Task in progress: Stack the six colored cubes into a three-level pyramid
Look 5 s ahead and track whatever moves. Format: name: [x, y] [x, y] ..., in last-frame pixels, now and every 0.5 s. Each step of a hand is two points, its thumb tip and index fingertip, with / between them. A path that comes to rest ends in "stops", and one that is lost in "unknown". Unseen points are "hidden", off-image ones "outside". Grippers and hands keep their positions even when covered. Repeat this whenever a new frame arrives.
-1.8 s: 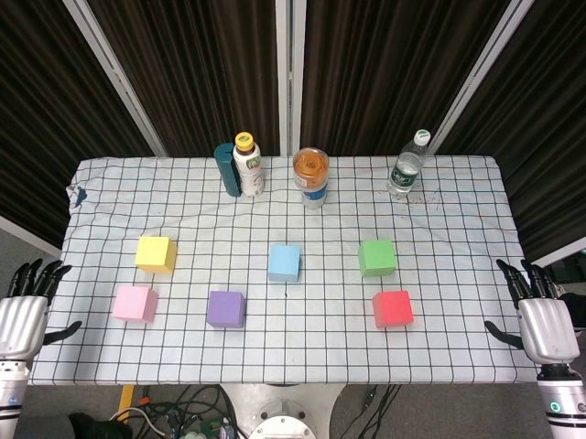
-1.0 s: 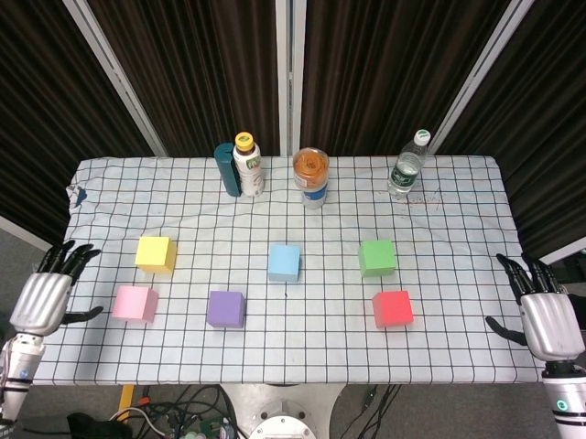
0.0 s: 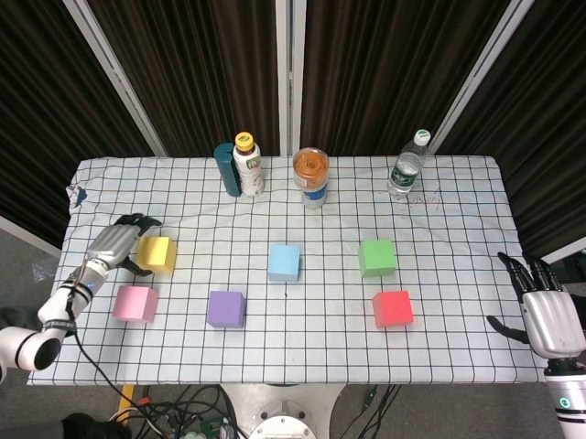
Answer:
yellow cube: [156, 255] [158, 252] [206, 250] [235, 256] [246, 262] [248, 263] [249, 263] [252, 263] stops
left robot hand: [152, 273]/[162, 224] [155, 268]/[160, 232] [201, 266]/[207, 230] [230, 271]/[235, 236] [240, 278]/[250, 237] [240, 280]/[257, 238] [240, 280]/[258, 242] [245, 278]/[260, 243] [249, 277]/[264, 242] [251, 278]/[266, 242] [251, 279]/[270, 239]
right robot hand: [487, 316]/[499, 253] [487, 316]/[499, 254] [493, 317]/[505, 254] [496, 317]/[508, 255] [498, 318]/[510, 256] [499, 319]/[511, 257] [499, 319]/[512, 257] [500, 319]/[514, 257] [503, 319]/[518, 257] stops

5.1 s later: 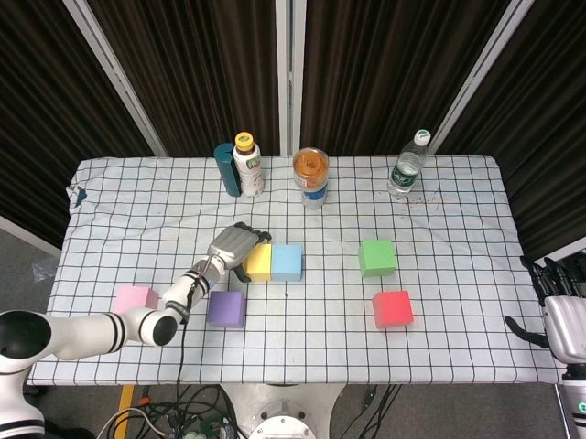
pink cube: [135, 305] [135, 305] [135, 305] [135, 305] [135, 305] [135, 305] [135, 305] [135, 305] [138, 299] [179, 264] [206, 262]
left robot hand: [251, 280]/[271, 238] [251, 283]/[274, 239] [252, 283]/[275, 239] [253, 284]/[276, 240] [234, 268]/[254, 218] [181, 291]/[193, 237] [139, 316]/[145, 260] [132, 324]/[137, 275] [137, 316]/[139, 280] [177, 281]/[179, 244] [204, 275]/[208, 241]
right robot hand: [505, 317]/[521, 257] [504, 317]/[520, 257] [504, 317]/[520, 258] [505, 317]/[522, 258] [504, 316]/[520, 256] [504, 309]/[518, 248] [502, 304]/[514, 243] [498, 307]/[506, 246] stops

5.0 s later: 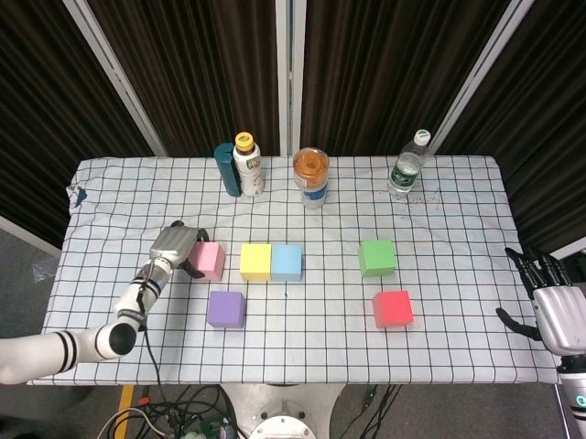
pink cube: [206, 262] [208, 262] [208, 262] [216, 260] [223, 261] [224, 262] stops
left robot hand: [204, 275]/[208, 241] [204, 279]/[218, 230] [204, 277]/[216, 240] [214, 275]/[223, 240] [221, 276]/[229, 241] [224, 276]/[233, 241] [226, 276]/[235, 241] [228, 274]/[237, 241] [229, 275]/[239, 241] [228, 277]/[243, 238] [222, 279]/[240, 233]
right robot hand: [497, 309]/[506, 249] [499, 310]/[509, 250] [500, 311]/[511, 250] [502, 311]/[514, 251] [505, 312]/[518, 251] stops

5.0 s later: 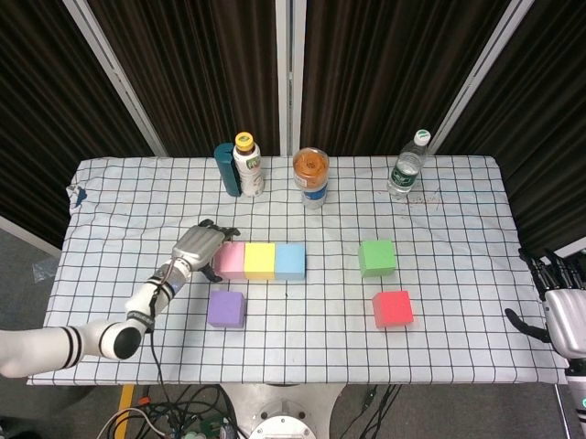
purple cube: [226, 309] [226, 309] [226, 309] [226, 309] [226, 310] [227, 304] [232, 270] [233, 250] [235, 251] [240, 251] [242, 252]
left robot hand: [222, 279]/[240, 233] [198, 286]/[215, 242] [205, 329]/[231, 283] [208, 328]/[236, 286] [216, 331]/[241, 291] [221, 322]/[240, 286] [226, 287]/[243, 248] [229, 267]/[244, 228] [232, 266]/[248, 229] [235, 267]/[253, 230] [238, 268]/[256, 230]
right robot hand: [505, 309]/[519, 250] [500, 307]/[511, 247] [497, 308]/[507, 248] [499, 309]/[510, 249] [498, 310]/[509, 250] [497, 310]/[509, 251] [498, 312]/[511, 252] [500, 313]/[512, 252] stops

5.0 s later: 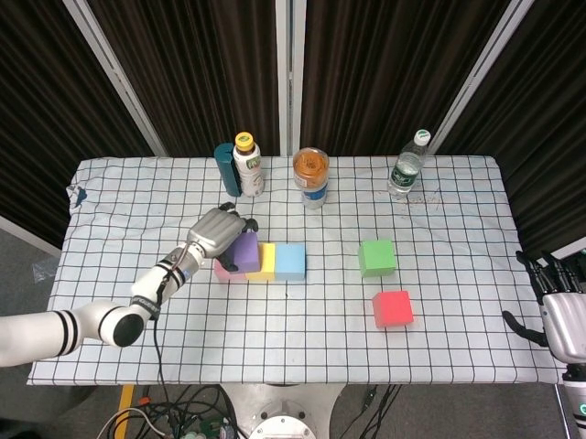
left robot hand: [238, 268]/[256, 230] [235, 267]/[257, 228] [235, 266]/[257, 228] [237, 266]/[257, 229] [238, 266]/[257, 230] [239, 266]/[258, 231] [239, 267]/[259, 230] [237, 269]/[263, 226] [213, 261]/[232, 209] [158, 271]/[164, 214] [126, 291]/[124, 236]
right robot hand: [503, 312]/[516, 252] [503, 312]/[516, 252] [503, 312]/[516, 252] [503, 312]/[516, 252] [503, 312]/[516, 252] [503, 312]/[516, 252] [503, 312]/[516, 252] [503, 312]/[516, 252] [487, 309]/[493, 250] [444, 295]/[435, 239] [395, 277]/[376, 221]

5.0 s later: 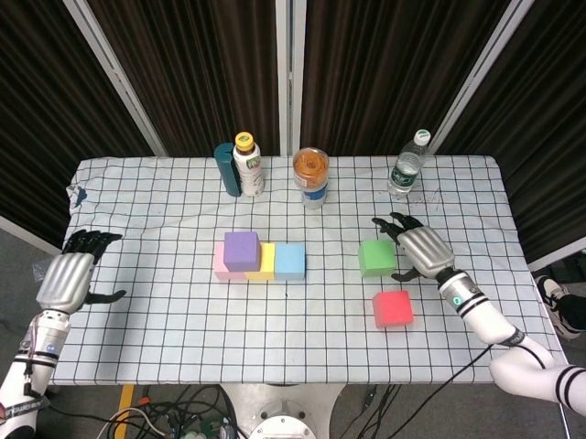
green cube: [377, 258] [376, 257] [352, 253] [318, 249] [282, 251] [279, 250] [281, 251] [280, 250] [278, 251] [275, 252] [273, 252]
left robot hand: [125, 292]/[123, 237] [126, 293]/[123, 238] [127, 295]/[125, 239] [129, 304]/[128, 249] [127, 307]/[126, 252] [125, 309]/[123, 253] [124, 308]/[121, 253] stops
right robot hand: [392, 275]/[373, 219] [383, 270]/[365, 220] [361, 267]/[345, 211] [324, 263]/[309, 204] [286, 264]/[270, 208] [283, 264]/[267, 208] [285, 266]/[268, 213] [285, 265]/[270, 211] [284, 266]/[269, 212] [281, 266]/[266, 212] [279, 266]/[263, 213]

